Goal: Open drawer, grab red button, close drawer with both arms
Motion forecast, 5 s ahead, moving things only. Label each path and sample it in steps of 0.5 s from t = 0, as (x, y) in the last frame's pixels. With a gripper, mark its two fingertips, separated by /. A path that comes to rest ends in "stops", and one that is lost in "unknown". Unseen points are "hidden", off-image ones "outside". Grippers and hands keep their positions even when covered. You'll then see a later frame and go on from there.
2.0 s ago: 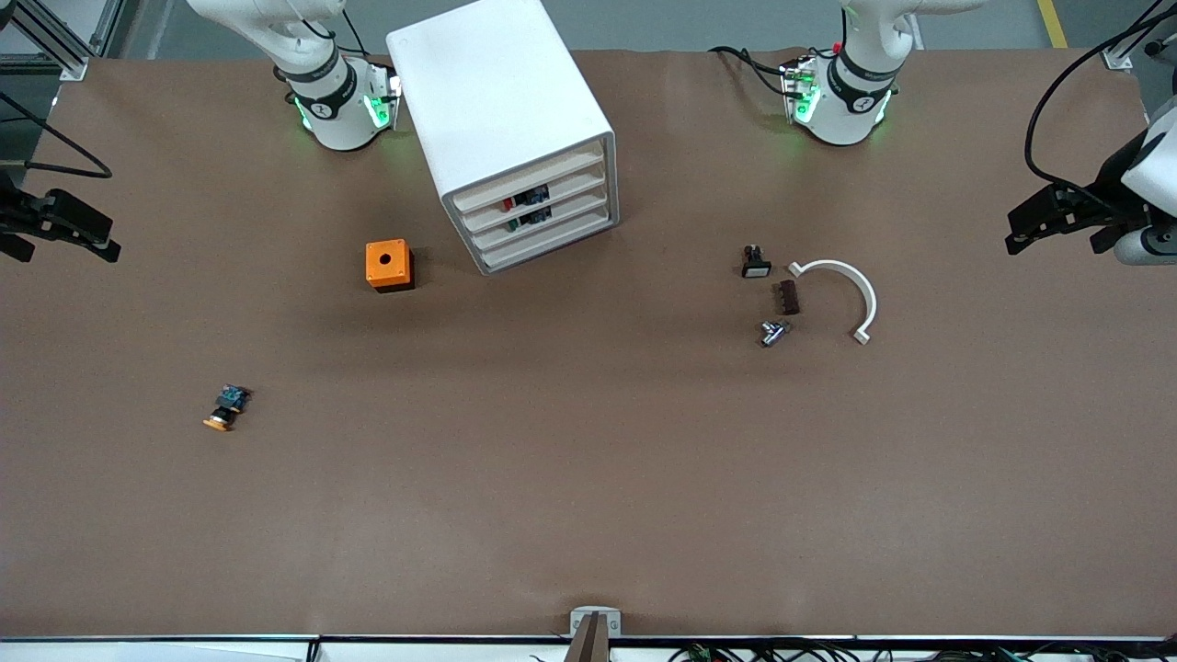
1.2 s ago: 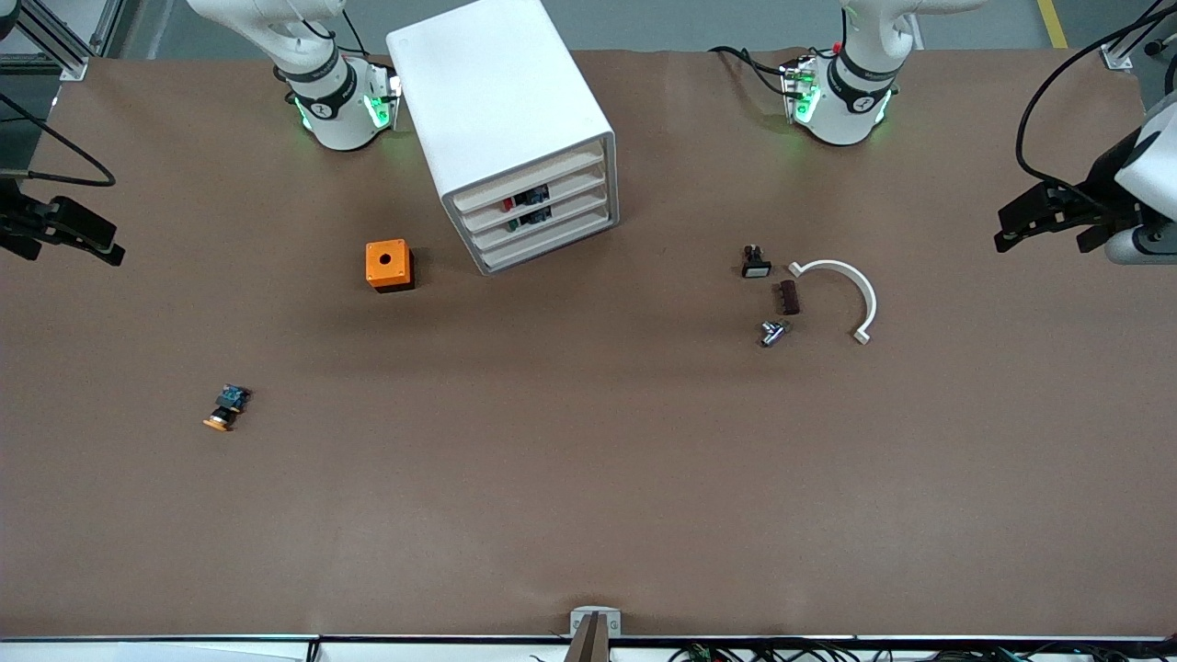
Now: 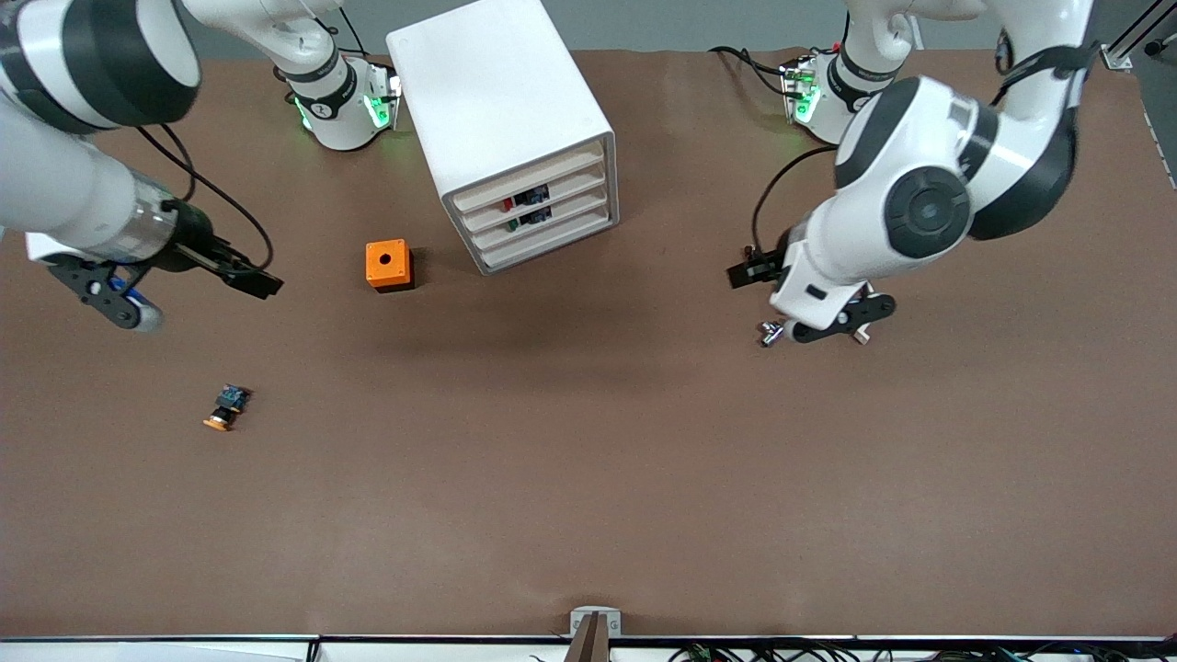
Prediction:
red push button: (526, 197) (526, 197) (526, 197) (526, 197) (526, 197) (526, 197) (526, 197) (527, 198) (528, 200) (537, 217) (551, 244)
white cabinet drawer: (517, 149) (517, 149) (517, 149) (517, 149) (517, 149) (517, 149) (517, 149) (517, 150) (518, 152) (525, 170) (537, 196)
robot's left gripper: (743, 276)/(802, 258) (637, 304)/(673, 260) (613, 301)/(634, 254) (597, 256)/(608, 219) (584, 238)/(587, 216) (583, 209)/(585, 191) (577, 183)/(578, 168) (575, 171)/(575, 165) (577, 175)/(577, 171) (587, 193)/(587, 190) (606, 221)/(606, 218)
robot's right gripper: (224, 250)/(274, 286) (299, 255)/(341, 296) (352, 259)/(391, 302) (376, 260)/(413, 303) (400, 256)/(436, 301) (416, 257)/(451, 302) (428, 255)/(462, 301) (442, 255)/(473, 302) (465, 255)/(493, 303) (485, 254)/(512, 301) (503, 245)/(529, 292)

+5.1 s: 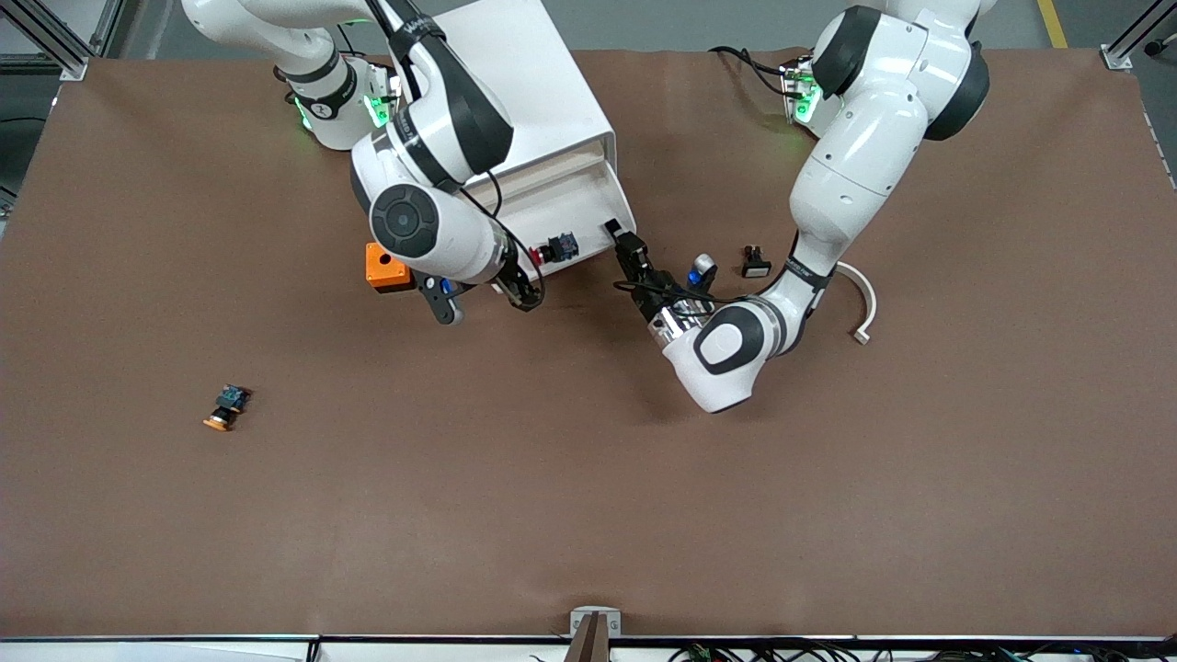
red push button: (554, 248) (557, 263) (559, 269) (559, 269) (556, 270) (531, 279) (481, 303) (391, 346) (324, 371) (257, 397) (254, 413)
white cabinet drawer: (539, 200) (544, 215) (546, 221) (546, 221) (546, 221) (546, 221) (546, 221) (544, 215) (538, 201) (532, 186) (518, 154)
robot's left gripper: (608, 225)/(608, 221) (620, 242)/(620, 234) (617, 271)/(636, 238) (639, 301)/(671, 262) (652, 354)/(688, 315) (647, 372)/(686, 335) (618, 367)/(663, 339) (567, 321)/(616, 302) (547, 295)/(597, 279) (523, 260)/(571, 245) (506, 236)/(552, 219)
robot's right gripper: (508, 244)/(534, 290) (540, 235)/(564, 280) (554, 233)/(577, 276) (563, 236)/(582, 273) (566, 247)/(577, 267) (557, 249)/(568, 268) (500, 273)/(515, 292) (385, 324)/(405, 339) (292, 349)/(314, 359) (264, 369)/(285, 376) (253, 390)/(274, 395)

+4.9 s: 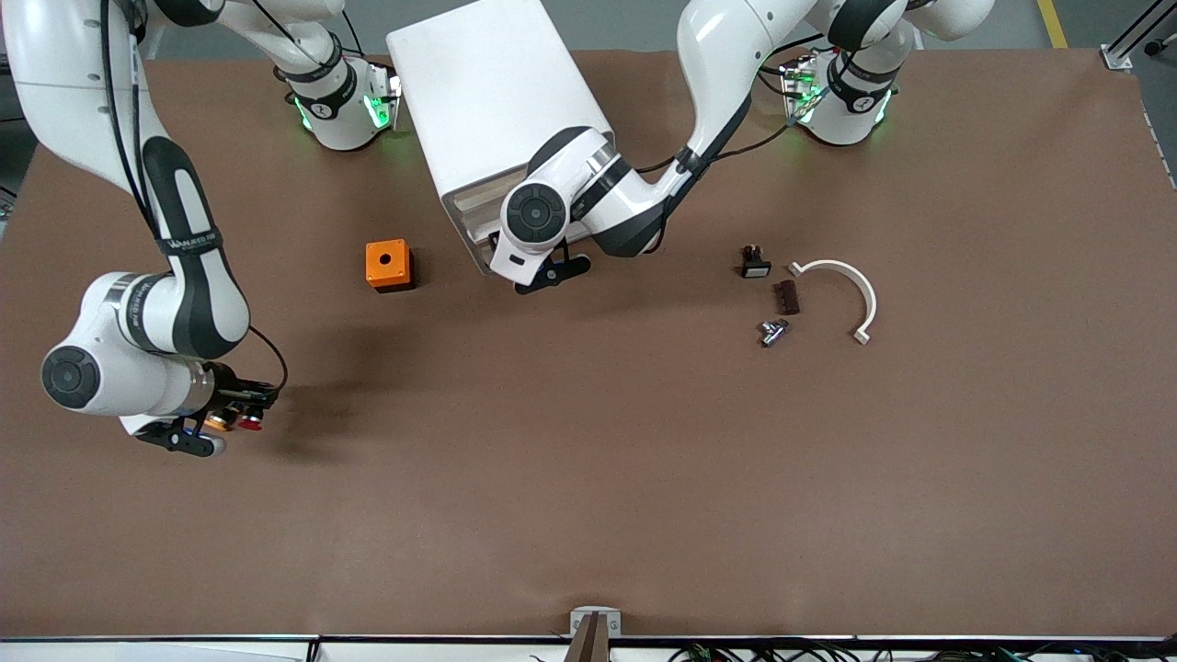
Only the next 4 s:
robot's left gripper: (508, 238)/(553, 221) (507, 232)/(551, 213) (506, 231)/(548, 208) (511, 242)/(551, 216) (569, 322)/(613, 292) (702, 279)/(762, 257) (897, 229)/(964, 222) (957, 232)/(1025, 227) (965, 265)/(1033, 262)
robot's right gripper: (252, 387)/(273, 393) (265, 402)/(284, 407) (252, 404)/(290, 413) (212, 416)/(260, 427) (163, 396)/(216, 408) (115, 355)/(175, 365) (89, 300)/(156, 308) (79, 257)/(148, 265) (86, 256)/(155, 263)

